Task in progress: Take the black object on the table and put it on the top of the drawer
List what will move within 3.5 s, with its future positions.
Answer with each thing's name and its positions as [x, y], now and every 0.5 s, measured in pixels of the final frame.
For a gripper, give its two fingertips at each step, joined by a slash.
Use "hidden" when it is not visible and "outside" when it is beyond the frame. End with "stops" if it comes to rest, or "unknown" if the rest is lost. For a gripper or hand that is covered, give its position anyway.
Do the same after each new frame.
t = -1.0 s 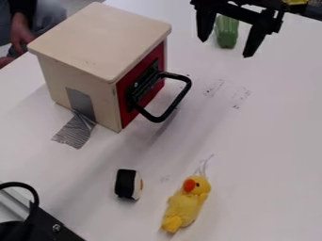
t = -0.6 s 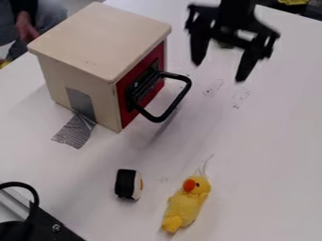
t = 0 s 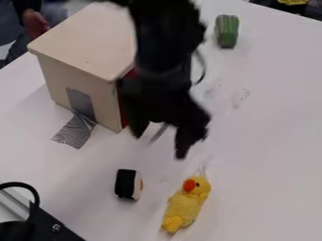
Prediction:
black and white sushi toy: [128, 184] [128, 184] [128, 184] [125, 182] [122, 180] [110, 140] [91, 76] [76, 24]
black robot gripper: [137, 138]/[180, 159] [104, 163]/[142, 183] [102, 179]/[139, 197] [107, 177]/[137, 191] [112, 175]/[136, 186] [103, 136]/[124, 145] [84, 72]/[105, 80] [69, 21]/[90, 28]

